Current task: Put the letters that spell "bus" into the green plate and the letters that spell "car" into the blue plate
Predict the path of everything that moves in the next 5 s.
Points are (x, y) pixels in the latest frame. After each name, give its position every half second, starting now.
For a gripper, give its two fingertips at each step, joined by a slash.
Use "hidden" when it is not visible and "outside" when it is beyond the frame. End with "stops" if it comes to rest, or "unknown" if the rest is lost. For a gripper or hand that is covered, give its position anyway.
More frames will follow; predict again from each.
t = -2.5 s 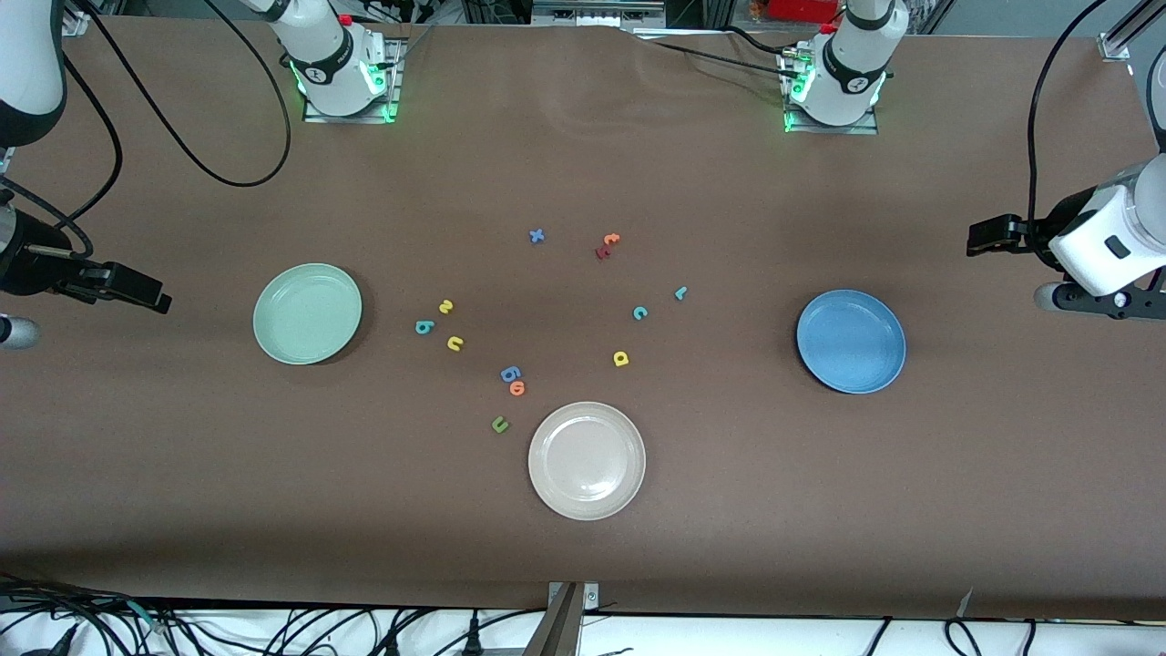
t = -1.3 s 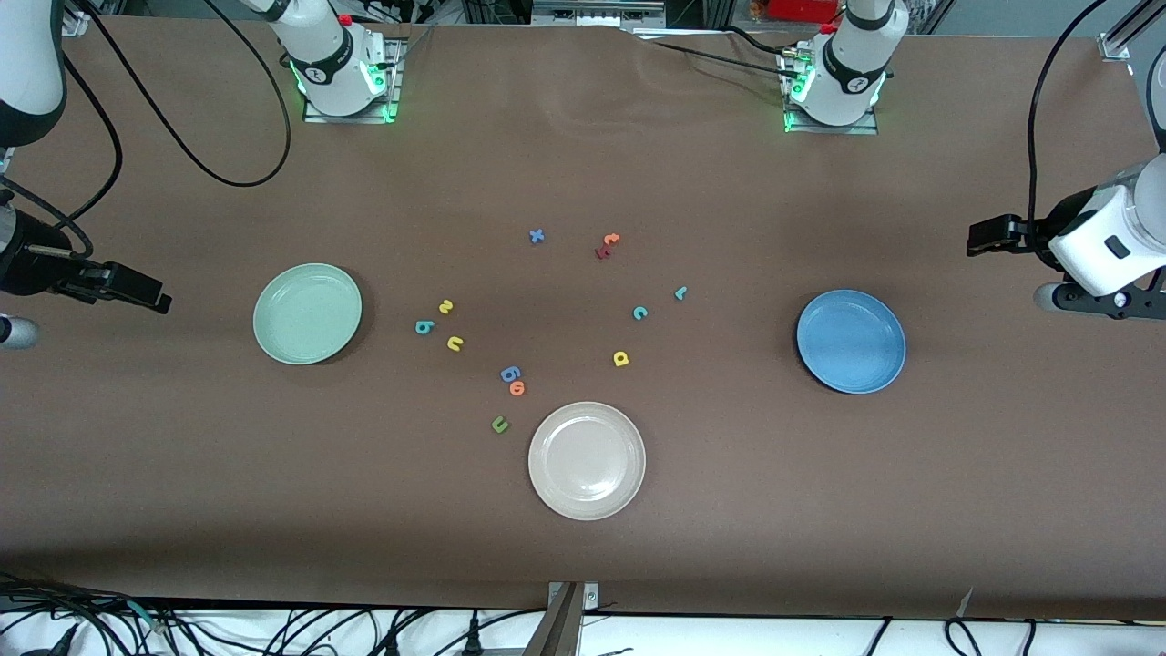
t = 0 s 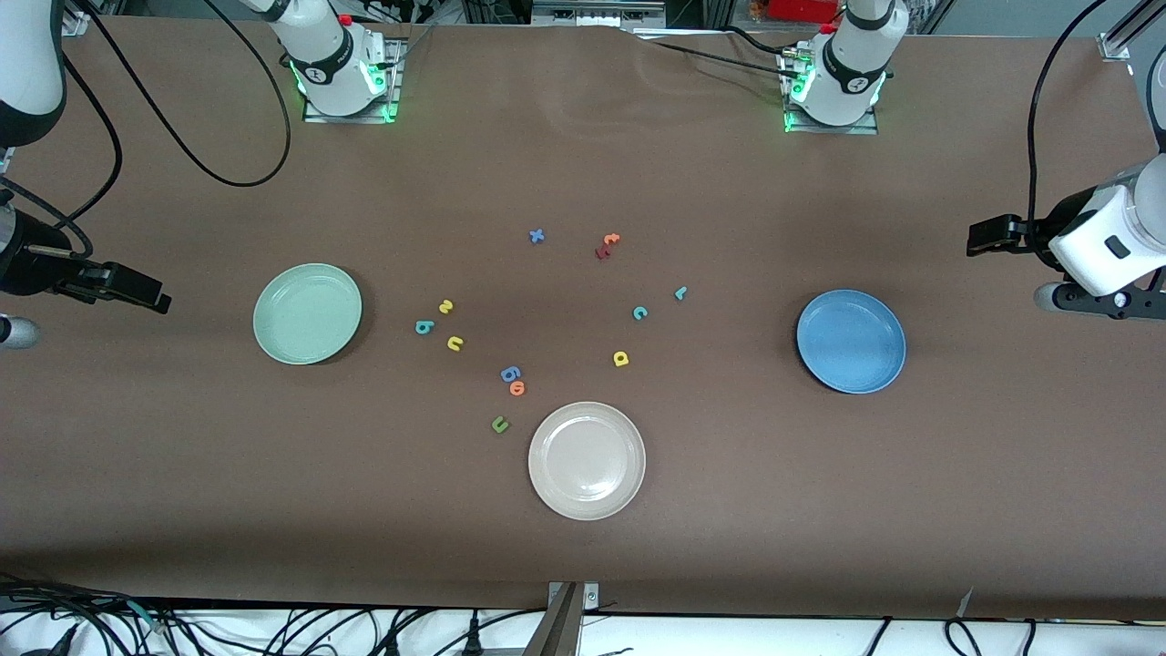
robot's left gripper: (971, 248)/(1042, 255) (961, 250)/(1031, 258) (933, 255)/(1002, 265) (875, 274)/(941, 285) (775, 295)/(834, 306) (701, 287)/(755, 297) (669, 284)/(717, 293) (664, 281)/(711, 289) (662, 284)/(705, 293) stops
robot's right gripper: (101, 298)/(166, 307) (95, 297)/(162, 306) (138, 293)/(203, 309) (252, 290)/(305, 323) (359, 286)/(399, 324) (405, 280)/(438, 314) (423, 283)/(450, 311) (436, 288)/(455, 307) (438, 294)/(456, 312) (444, 300)/(453, 309) (445, 301)/(452, 308)

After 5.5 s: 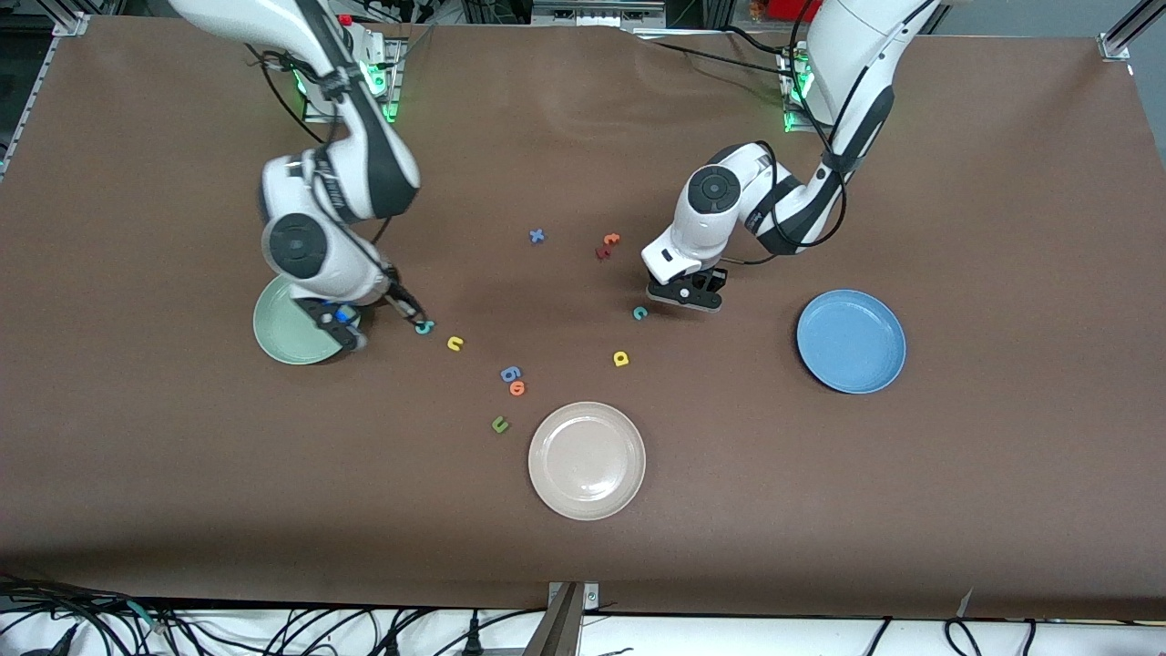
robot's left gripper: (665, 286)/(693, 293) (667, 288)/(688, 292) (669, 288)/(681, 291) (671, 289)/(678, 290) (673, 289)/(678, 290) (694, 297)/(700, 298) (767, 323)/(773, 325) (825, 334)/(830, 336) (833, 333)/(842, 337) (801, 327)/(841, 343) (693, 314)/(739, 324)
robot's right gripper: (399, 293)/(408, 300) (302, 294)/(312, 299) (267, 297)/(277, 301) (275, 302)/(286, 306) (266, 299)/(302, 312) (323, 299)/(363, 323) (384, 310)/(422, 333) (392, 313)/(431, 335) (400, 315)/(436, 335) (408, 321)/(431, 334) (412, 324)/(425, 331)

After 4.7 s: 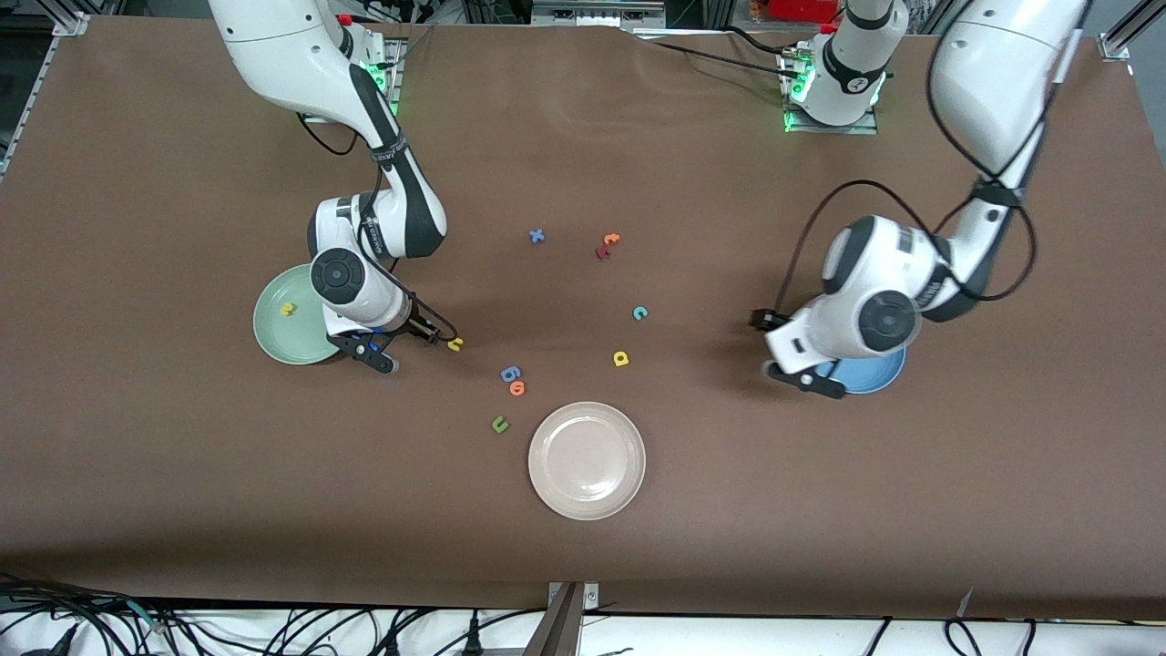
teal letter b: hidden hidden (361, 313) (311, 300) (298, 284) (308, 284) hidden hidden (308, 284) stops
robot's left gripper: (763, 325)/(810, 341) (677, 315)/(723, 324) (624, 308)/(670, 310) (622, 312)/(666, 311) (617, 305)/(655, 305) (619, 307)/(655, 307) (622, 310)/(650, 310) (627, 310)/(647, 310) (631, 310)/(645, 310) stops
robot's right gripper: (411, 323)/(426, 332) (412, 324)/(425, 331) (365, 314)/(379, 323) (301, 299)/(316, 305) (291, 285)/(304, 290) (294, 283)/(317, 291) (295, 300)/(337, 316) (370, 316)/(412, 338) (416, 327)/(453, 353) (430, 329)/(465, 356) (442, 330)/(468, 352)

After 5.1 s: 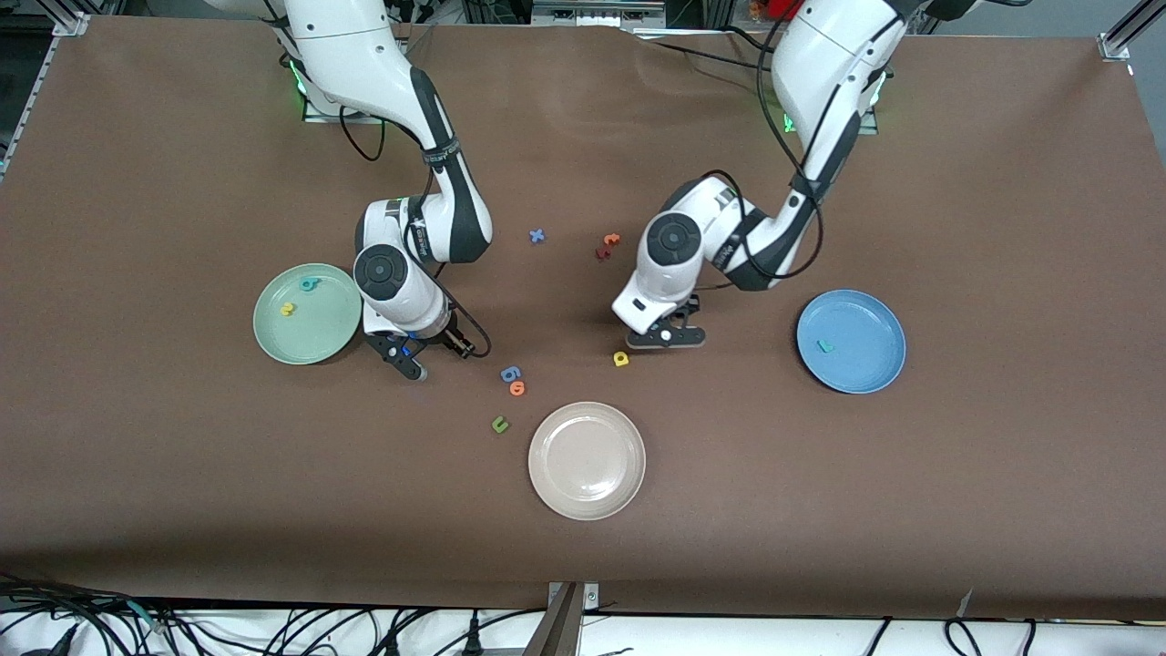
robot's left gripper: (647, 318)/(661, 318) (740, 340)/(755, 342) (808, 343)/(823, 349) (840, 344)/(860, 356) (794, 336)/(841, 357) (685, 341)/(734, 348) (621, 350)/(669, 349) (601, 357)/(648, 354) (600, 355)/(642, 354) (608, 356)/(632, 355) (613, 357)/(628, 356)
robot's right gripper: (446, 334)/(466, 350) (451, 337)/(461, 345) (395, 328)/(406, 337) (336, 316)/(349, 323) (318, 306)/(331, 311) (311, 299)/(337, 310) (245, 293)/(289, 312) (198, 289)/(246, 307) (165, 291)/(217, 309) (145, 289)/(193, 308) (125, 294)/(181, 308)

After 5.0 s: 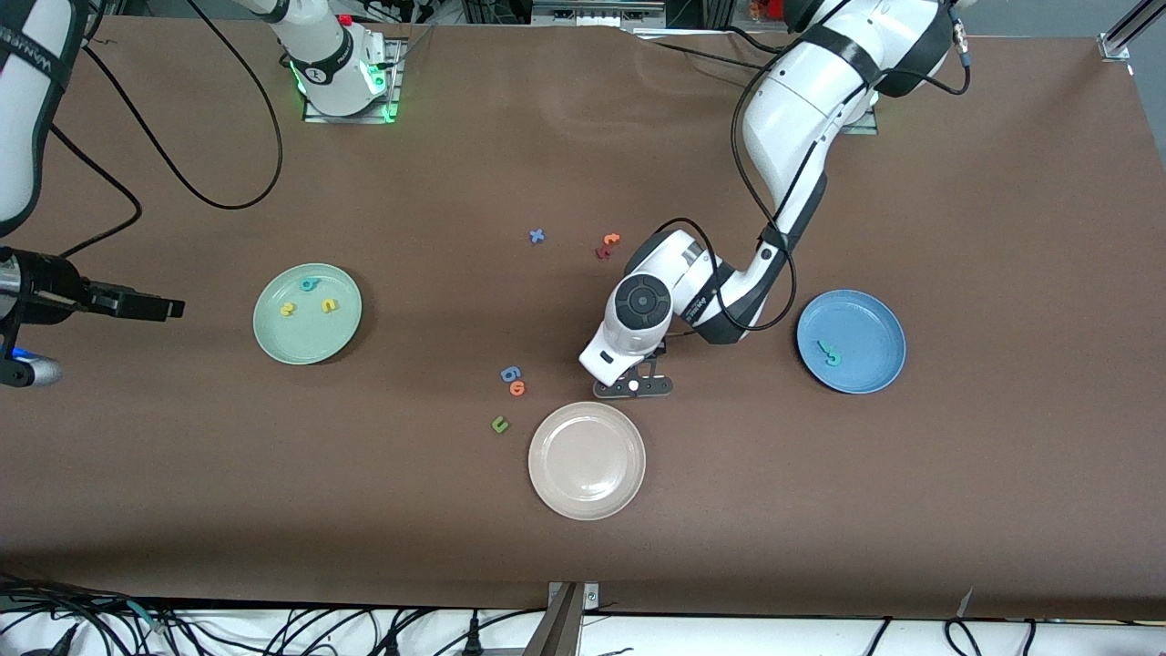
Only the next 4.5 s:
robot's left gripper: (613, 357)/(628, 356) (615, 359)/(628, 358) (676, 369)/(691, 369) (768, 365)/(783, 367) (821, 359)/(836, 364) (852, 356)/(874, 370) (850, 350)/(899, 373) (912, 312)/(971, 330) (956, 270)/(1026, 282) (976, 246)/(1048, 251)
robot's right gripper: (127, 295)/(182, 309) (95, 292)/(158, 300) (89, 289)/(158, 292) (75, 291)/(147, 294) (79, 291)/(150, 299) (114, 306)/(184, 313) (127, 300)/(196, 306) (145, 310)/(211, 316) (152, 311)/(219, 316) (158, 311)/(224, 316)

